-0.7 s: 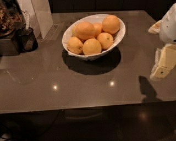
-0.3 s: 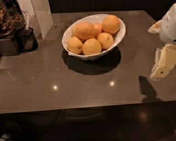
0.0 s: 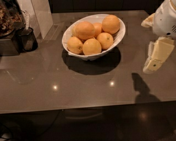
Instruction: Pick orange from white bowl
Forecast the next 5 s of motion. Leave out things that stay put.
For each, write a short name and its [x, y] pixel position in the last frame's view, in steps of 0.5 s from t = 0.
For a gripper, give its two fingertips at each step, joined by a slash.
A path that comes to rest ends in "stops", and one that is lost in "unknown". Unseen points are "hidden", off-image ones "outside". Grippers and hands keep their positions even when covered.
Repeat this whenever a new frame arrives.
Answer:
robot gripper: [147, 71]/[142, 25] [131, 56]/[125, 11] [126, 49]/[120, 4] [118, 46]/[113, 4] [111, 42]/[106, 3] [104, 39]/[99, 2] [95, 36]/[90, 3] [94, 37]/[88, 4] [90, 38]/[84, 8] [86, 39]/[79, 13] [83, 39]/[78, 19]

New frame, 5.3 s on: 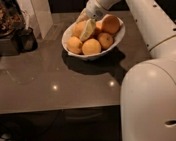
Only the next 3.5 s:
large orange: [84, 30] [84, 30] [84, 30] [86, 28] [90, 22] [95, 24] [102, 29] [110, 32]
robot gripper: [82, 39]/[77, 22] [81, 37]/[78, 22] [81, 37]/[78, 22] [82, 36]/[79, 20] [85, 30]/[82, 15] [90, 33]/[87, 16] [97, 39]/[95, 20] [104, 42]/[103, 21]

